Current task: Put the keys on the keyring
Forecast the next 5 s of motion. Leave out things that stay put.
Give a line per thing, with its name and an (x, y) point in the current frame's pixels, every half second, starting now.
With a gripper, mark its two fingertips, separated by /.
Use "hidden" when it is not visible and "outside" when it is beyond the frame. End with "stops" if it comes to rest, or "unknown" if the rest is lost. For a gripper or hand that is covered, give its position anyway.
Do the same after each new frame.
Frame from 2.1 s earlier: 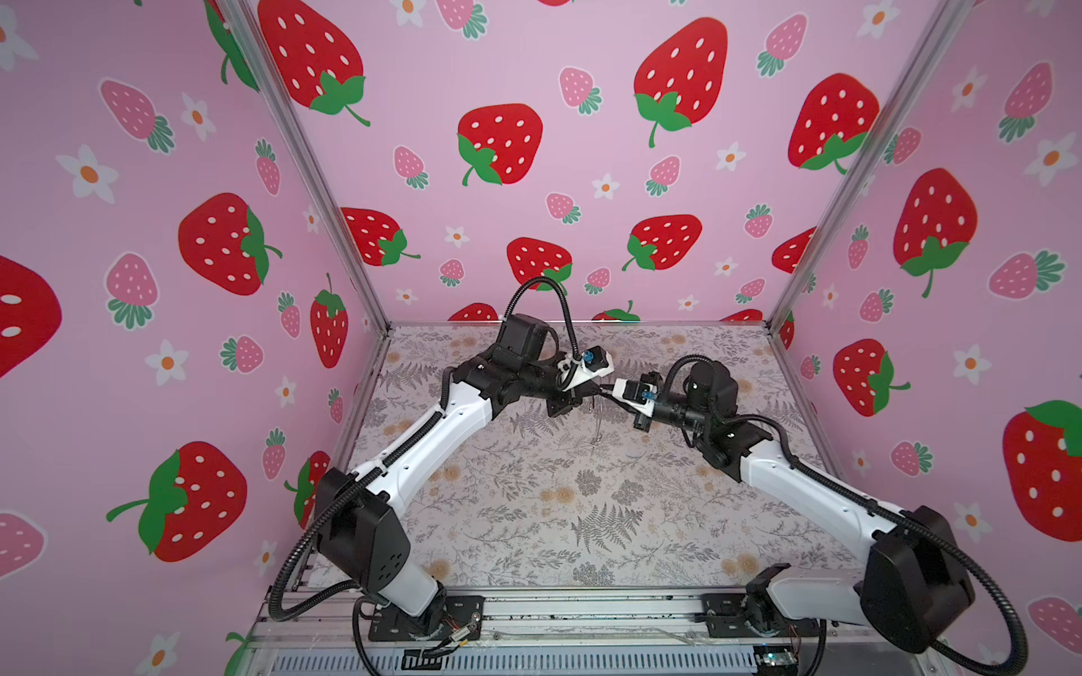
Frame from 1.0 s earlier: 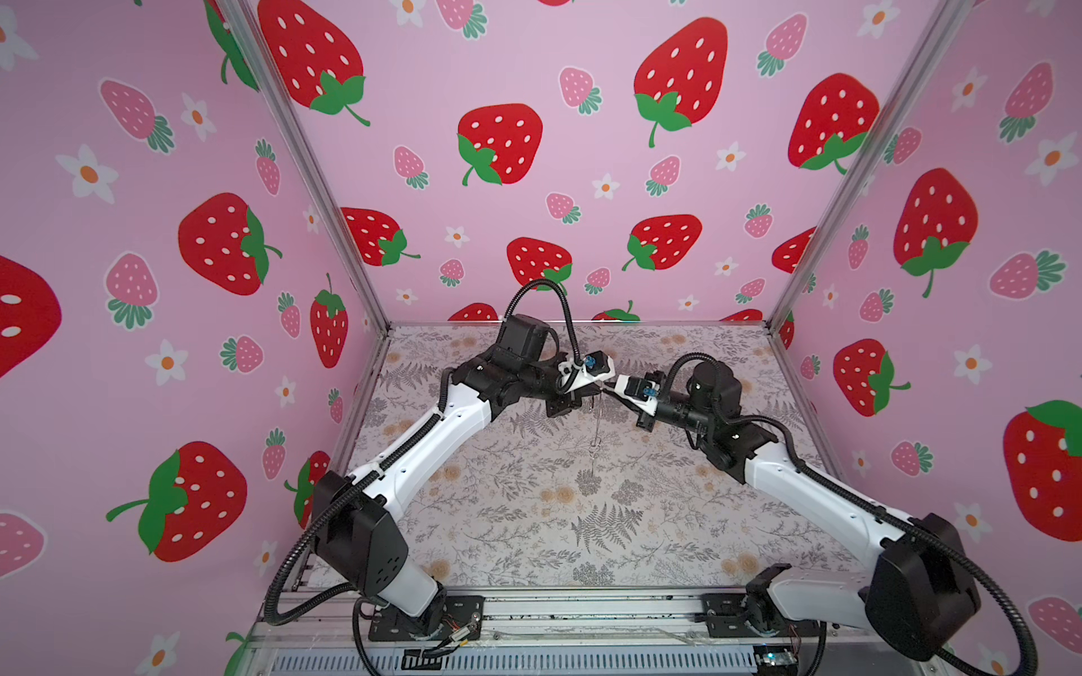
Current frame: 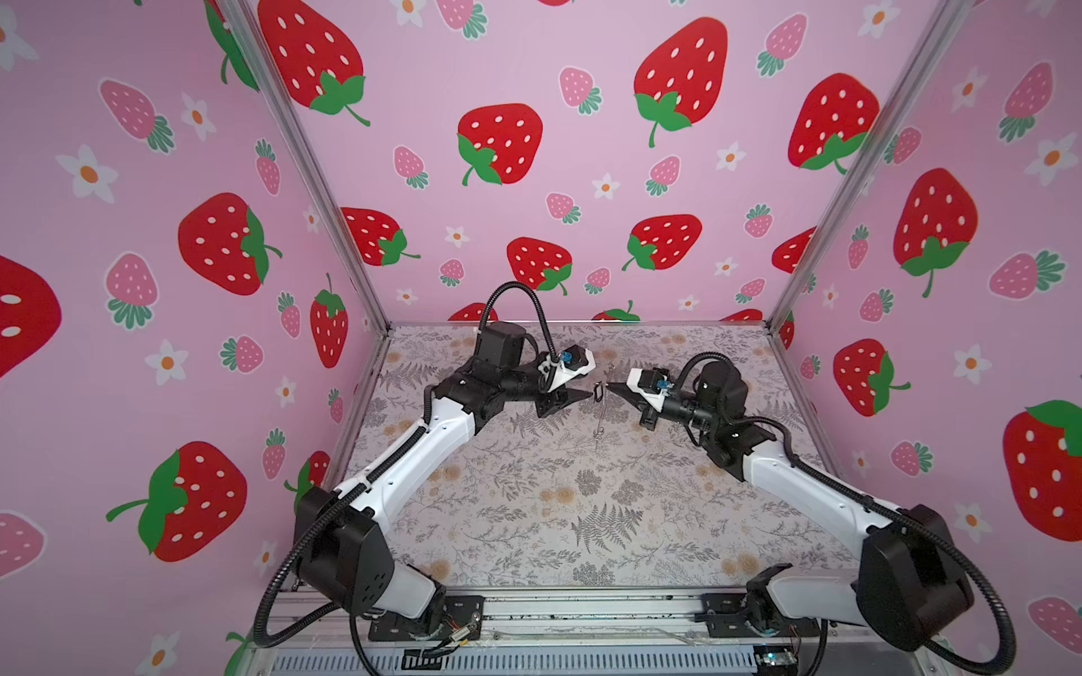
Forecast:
robot's left gripper: (587, 376)/(592, 394) (596, 379)/(598, 388) (607, 381)/(608, 383) (583, 363)/(588, 377) (598, 376)/(600, 389) (607, 380)/(607, 387) (607, 387)/(607, 387) (607, 381)/(608, 382) (603, 382)/(603, 382) (585, 364)/(590, 383) (594, 373)/(598, 388)

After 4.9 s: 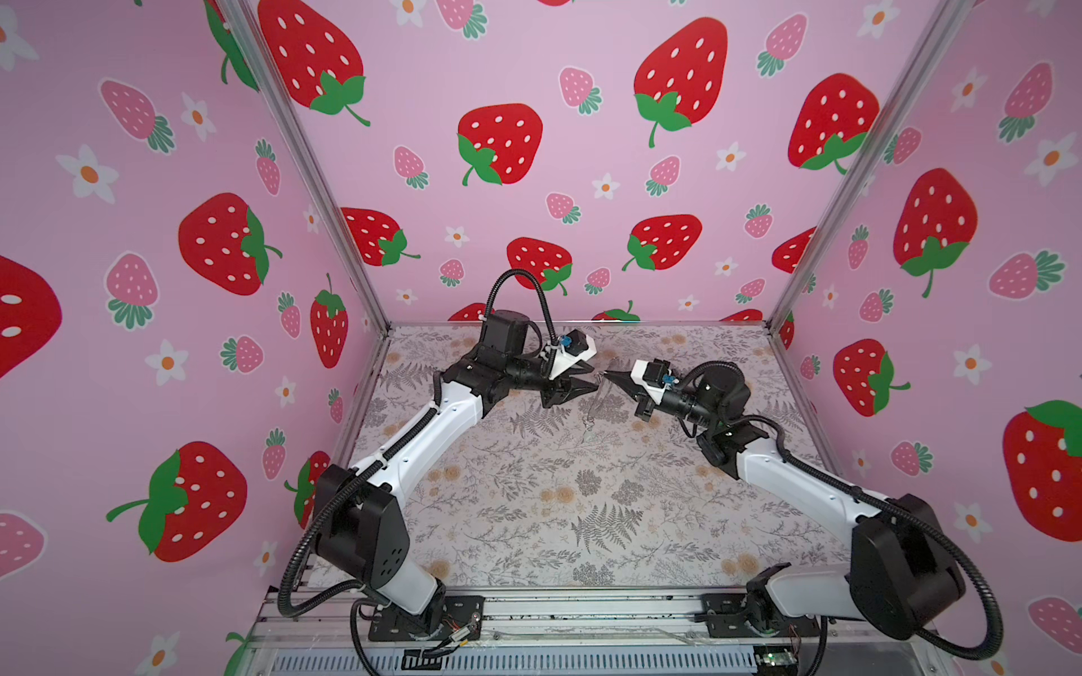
large flat metal keyring: (593, 402) (602, 392) (618, 393) (609, 391) (604, 394) (602, 399) (606, 396) (611, 390) (614, 387) (605, 395) (603, 399)
key with pale green tag: (588, 431) (595, 425) (621, 432) (591, 424) (587, 429) (594, 441) (602, 435) (612, 425) (616, 419) (602, 428) (600, 433)

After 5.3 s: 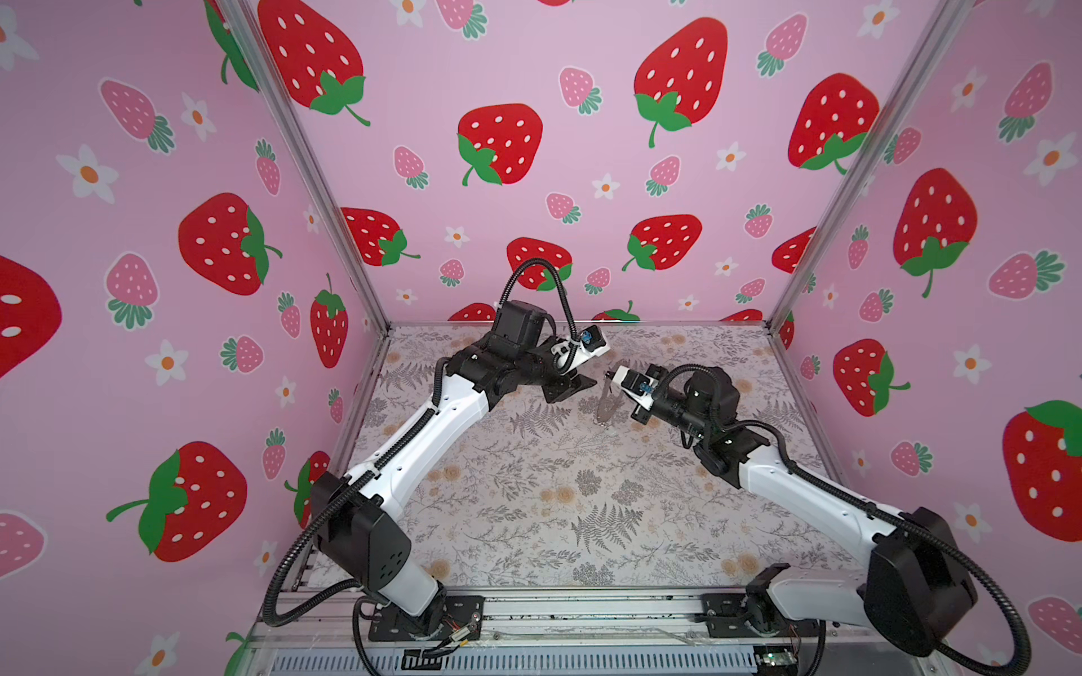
robot's left gripper: (588, 362)/(595, 383) (598, 371)/(605, 389) (610, 367)/(616, 384) (593, 363)/(599, 380) (603, 360)/(607, 373) (608, 368)/(610, 378) (609, 376)/(609, 376) (606, 367)/(606, 367) (602, 373)/(602, 373) (602, 374)/(602, 374) (591, 357)/(598, 375)
robot's right gripper: (608, 373)/(609, 373) (612, 371)/(612, 370) (618, 362)/(618, 362) (621, 362)/(621, 362) (616, 368)/(617, 367) (613, 371)/(613, 371) (612, 375)/(612, 374) (616, 363)/(621, 354) (607, 372)/(611, 365) stops

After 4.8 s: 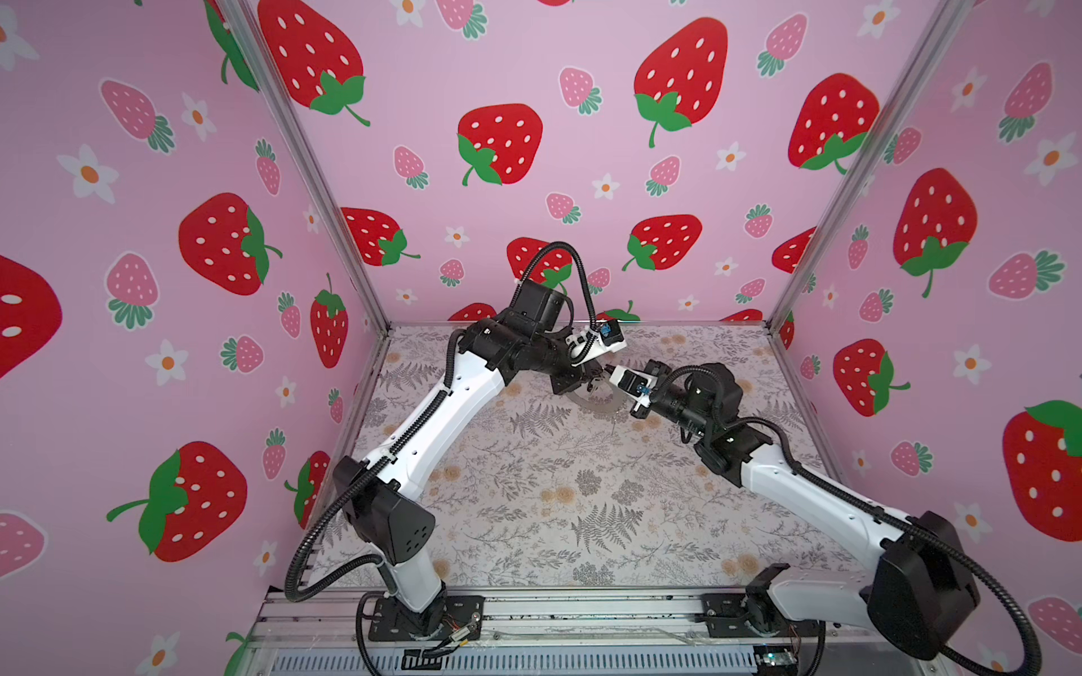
large flat metal keyring: (597, 392) (593, 392) (605, 385) (601, 384) (600, 388) (604, 393) (609, 395) (616, 399) (613, 420) (573, 432) (566, 434)
key with black tag: (590, 385) (590, 373) (593, 368) (596, 370) (594, 371) (595, 379) (602, 383) (613, 387) (585, 417) (537, 425) (526, 427)
key with pale green tag: (610, 431) (600, 431) (609, 422) (606, 420) (608, 425) (612, 431) (611, 434) (600, 432) (607, 424) (588, 409) (585, 407)
robot's left gripper: (601, 370)/(601, 372) (577, 350)/(585, 368) (588, 359)/(595, 377) (593, 366)/(598, 378) (595, 372)/(596, 373) (599, 377)/(599, 378) (601, 380)/(601, 381) (627, 380)/(627, 381) (585, 418)/(585, 419) (535, 432)/(535, 433) (496, 407)/(516, 436)
robot's right gripper: (606, 367)/(606, 367) (606, 364)/(606, 363) (606, 357)/(606, 357) (602, 357)/(602, 357) (606, 359)/(606, 359) (607, 366)/(607, 366) (615, 374)/(622, 362) (679, 353)/(699, 344) (671, 369)/(690, 363) (664, 381)/(683, 374) (670, 400)/(706, 388)

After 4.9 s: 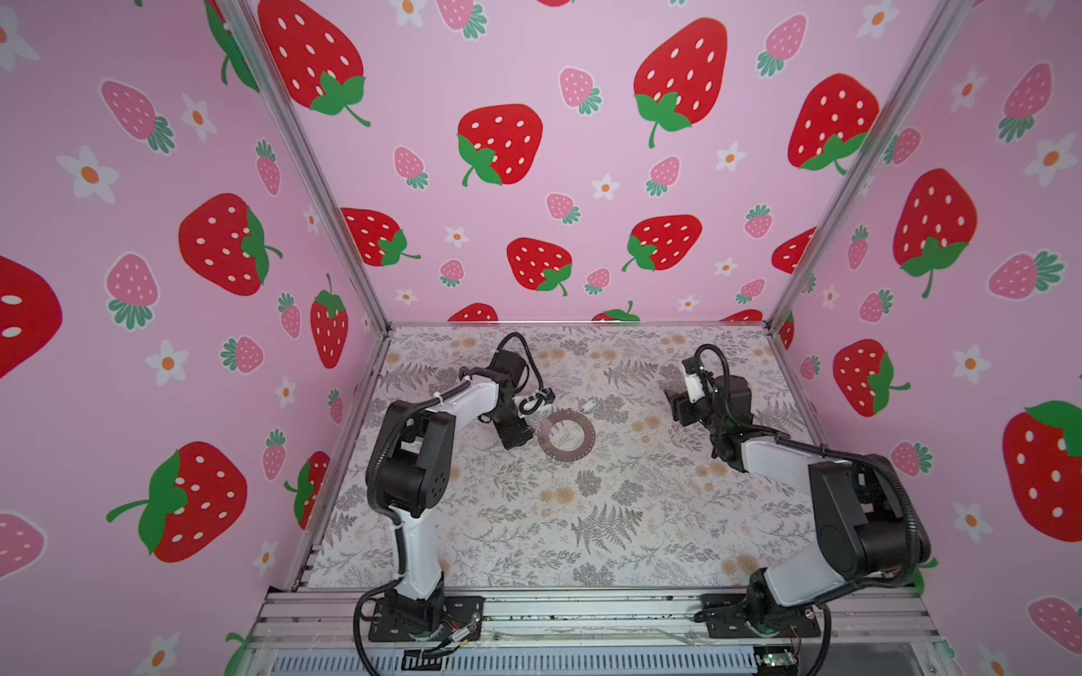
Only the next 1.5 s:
robot's left gripper: (508, 413)/(521, 442) (449, 409)/(486, 416) (446, 424)/(483, 427) unknown
robot's right gripper: (668, 391)/(694, 382) (707, 402)/(749, 399) (699, 420)/(739, 414) unknown

